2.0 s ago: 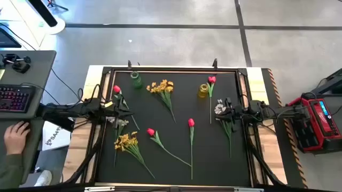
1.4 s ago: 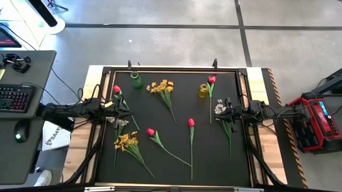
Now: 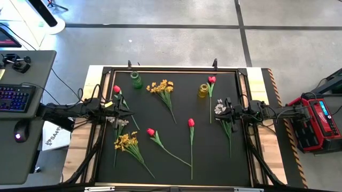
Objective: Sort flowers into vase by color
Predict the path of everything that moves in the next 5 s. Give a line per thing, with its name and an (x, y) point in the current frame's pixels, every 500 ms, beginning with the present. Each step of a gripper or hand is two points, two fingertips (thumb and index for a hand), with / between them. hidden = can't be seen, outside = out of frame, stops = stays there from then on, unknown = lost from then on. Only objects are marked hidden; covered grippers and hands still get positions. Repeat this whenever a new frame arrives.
red tulip: (192, 142) (192, 142) (192, 142) (192, 142) (192, 142) (192, 142) (192, 142) (193, 139) (196, 132) (200, 121) (210, 93)
right gripper: (215, 116)/(215, 117) (215, 116)/(215, 117) (215, 116)/(215, 117) (214, 113)/(214, 115) (211, 113)/(211, 115) (199, 123)/(199, 126) (189, 132)/(192, 140) (190, 135)/(195, 139) (195, 130)/(197, 133) (200, 121)/(201, 123) (210, 94)/(210, 95)

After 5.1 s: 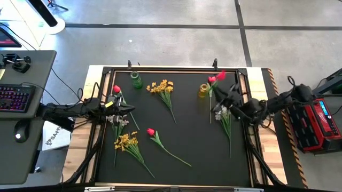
red tulip: (213, 86) (215, 75) (214, 72) (213, 74) (215, 76) (212, 85) (207, 98) (193, 120) (193, 128) stops
yellow glass vase: (203, 91) (203, 91) (203, 91) (203, 91) (203, 91) (203, 91) (203, 91) (204, 100) (206, 103) (202, 102) (202, 101)
left gripper: (135, 107)/(135, 109) (135, 107)/(135, 108) (135, 107)/(135, 108) (135, 107)/(135, 108) (135, 104)/(135, 105) (137, 103)/(136, 105) (140, 104)/(138, 106) (135, 113)/(133, 117) (136, 116)/(133, 122) (141, 114)/(135, 124) (142, 114)/(136, 124)
right gripper: (213, 86)/(212, 88) (215, 74)/(214, 76) (214, 72)/(212, 73) (214, 73)/(208, 75) (214, 78)/(206, 83) (211, 93)/(205, 103) (207, 114)/(203, 126) (198, 124)/(196, 135) (202, 124)/(201, 134) (199, 111)/(203, 118) (197, 105)/(205, 108)
hand on the right: outside (286, 155)/(287, 159) (281, 101)/(280, 105) (256, 56)/(254, 59) (242, 36)/(239, 38) outside outside outside outside outside outside

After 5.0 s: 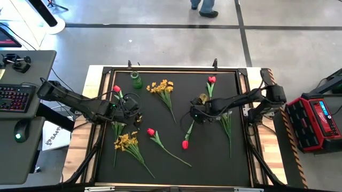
red tulip: (192, 127) (192, 126) (175, 119) (173, 120) (173, 120) (173, 120) (172, 121) (167, 119) (165, 107) (167, 97) (168, 95)
yellow glass vase: (203, 101) (200, 97) (202, 101) (203, 97) (202, 98) (202, 101) (201, 103) (198, 109) (194, 114) (195, 111) (199, 109)
left gripper: (142, 114)/(136, 124) (143, 114)/(136, 124) (144, 114)/(137, 125) (145, 114)/(138, 125) (146, 114)/(140, 125) (154, 116)/(151, 126) (167, 118)/(167, 127) (166, 118)/(166, 121) (166, 106)/(166, 109) (170, 97)/(170, 100) (170, 94)/(170, 98)
right gripper: (197, 105)/(205, 108) (196, 102)/(204, 104) (198, 98)/(204, 107) (199, 96)/(204, 104) (199, 96)/(204, 104) (198, 98)/(203, 105) (198, 100)/(202, 108) (196, 105)/(199, 113) (194, 109)/(193, 117) (195, 106)/(192, 115) (200, 104)/(195, 113)

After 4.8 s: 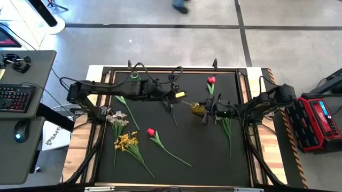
red tulip: (168, 96) (167, 93) (166, 92) (167, 92) (177, 102) (177, 109) (170, 110) (171, 108) (179, 106) (186, 101) (194, 95)
yellow glass vase: (198, 109) (201, 109) (201, 108) (199, 107) (193, 109) (189, 110) (189, 110) (190, 110) (191, 107) (192, 101) (193, 95)
left gripper: (170, 95)/(170, 99) (169, 92)/(169, 97) (172, 100)/(172, 105) (177, 110)/(177, 117) (182, 104)/(181, 113) (185, 101)/(183, 112) (186, 102)/(184, 112) (188, 103)/(185, 111) (193, 101)/(188, 106) (194, 96)/(188, 101) (195, 90)/(189, 95)
right gripper: (199, 104)/(194, 113) (202, 104)/(196, 112) (202, 103)/(196, 112) (200, 102)/(193, 112) (193, 103)/(188, 112) (190, 104)/(185, 113) (190, 104)/(185, 113) (191, 103)/(187, 114) (197, 103)/(195, 116) (202, 105)/(198, 117) (206, 107)/(201, 118)

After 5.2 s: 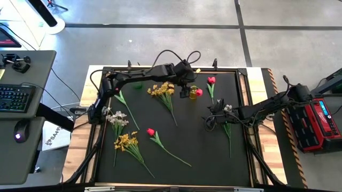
white flower bunch: (225, 121) (225, 121) (225, 121) (225, 121) (225, 121) (225, 121) (224, 121) (217, 127) (199, 136) (186, 138) (180, 134)
left gripper: (196, 88)/(189, 93) (184, 89)/(179, 97) (173, 90)/(168, 101) (160, 107)/(153, 121) (153, 116)/(145, 129) (152, 115)/(144, 127) (153, 111)/(146, 125) (152, 115)/(144, 127) (149, 124)/(143, 137) (156, 127)/(152, 141) (170, 125)/(167, 139)
right gripper: (207, 107)/(202, 118) (207, 110)/(202, 121) (207, 114)/(202, 124) (204, 125)/(201, 137) (211, 129)/(212, 141) (222, 130)/(228, 137) (225, 134)/(230, 136) (223, 137)/(225, 139) (207, 141)/(208, 143) (193, 139)/(193, 141) (185, 134)/(185, 136)

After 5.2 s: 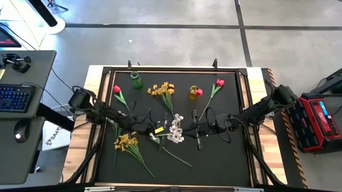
white flower bunch: (178, 132) (177, 133) (178, 133) (180, 134) (181, 127) (152, 94) (132, 62) (125, 49) (122, 47) (126, 53) (123, 59)
left gripper: (175, 124)/(173, 138) (177, 124)/(175, 138) (179, 128)/(178, 136) (181, 132)/(181, 134) (179, 128)/(178, 130) (154, 100)/(154, 102) (139, 72)/(138, 75) (133, 61)/(133, 63) (130, 59)/(130, 61) (130, 65)/(130, 67) (130, 67)/(129, 69)
right gripper: (182, 132)/(182, 134) (182, 132)/(182, 134) (182, 133)/(182, 135) (183, 132)/(184, 136) (191, 124)/(192, 135) (192, 125)/(191, 135) (190, 127)/(189, 137) stops

